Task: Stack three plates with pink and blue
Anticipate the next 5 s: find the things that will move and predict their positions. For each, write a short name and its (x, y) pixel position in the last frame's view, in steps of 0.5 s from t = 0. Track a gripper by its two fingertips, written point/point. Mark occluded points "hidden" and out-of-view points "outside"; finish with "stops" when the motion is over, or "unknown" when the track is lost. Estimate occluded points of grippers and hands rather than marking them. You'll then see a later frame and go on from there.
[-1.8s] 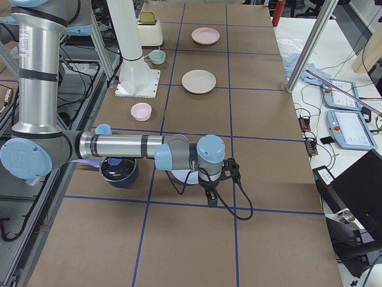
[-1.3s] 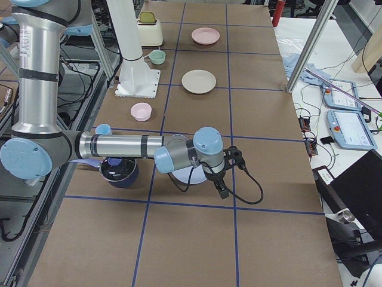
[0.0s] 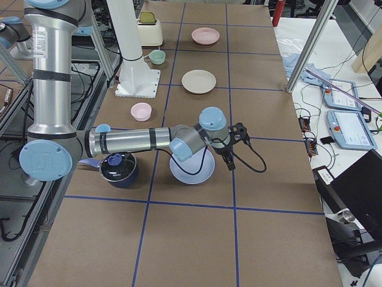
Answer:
pink plate: (205, 36) (205, 36) (205, 36) (205, 36) (205, 36) (205, 38) (209, 41) (209, 53) (205, 69) (201, 77) (200, 79)
robot's left gripper: outside/(221, 0) (217, 12)/(214, 17) (214, 21)/(211, 26) (211, 29)/(209, 32) (209, 32)/(208, 34) (208, 34)/(208, 34) (212, 35)/(211, 35) (214, 46)/(214, 47) (209, 64)/(209, 64) (204, 69)/(204, 69) (208, 64)/(206, 66)

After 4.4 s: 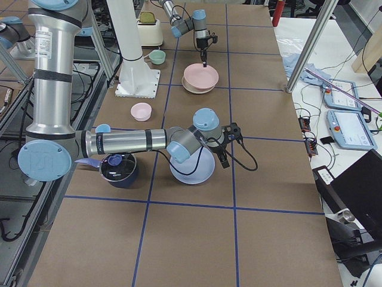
blue plate: (192, 164) (192, 164) (192, 164) (192, 164) (192, 164) (192, 164) (189, 160) (203, 134) (217, 107) (212, 95) (203, 86)
robot's left gripper: (205, 68)/(205, 68) (205, 68)/(205, 69) (218, 45)/(213, 49) (225, 21)/(218, 26) (225, 19)/(218, 24) (225, 19)/(218, 24) (225, 19)/(218, 24) (226, 17)/(219, 22) (225, 7)/(221, 13) outside/(220, 5) (221, 1)/(218, 5)
robot's right gripper: (220, 148)/(227, 165) (220, 148)/(226, 165) (214, 151)/(218, 168) (197, 161)/(200, 178) (191, 171)/(194, 185) (190, 177)/(192, 185) (193, 180)/(193, 182) (206, 160)/(206, 161) (220, 124)/(220, 125) (212, 94)/(212, 94) (200, 86)/(200, 87)

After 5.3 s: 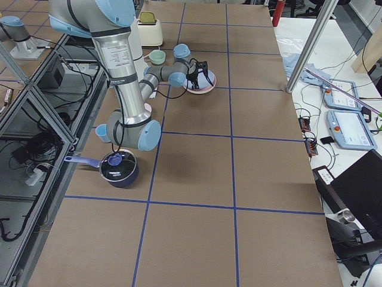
robot's left gripper: (220, 1)/(218, 5) (219, 1)/(217, 6) (217, 1)/(215, 6) outside/(213, 5) outside stops
robot's right gripper: (198, 88)/(198, 89) (201, 81)/(202, 90) (219, 90)/(221, 101) (232, 115)/(240, 128) (224, 155)/(232, 172) (211, 173)/(216, 192) (210, 166)/(214, 185) (209, 166)/(213, 186) (208, 167)/(212, 187) stops

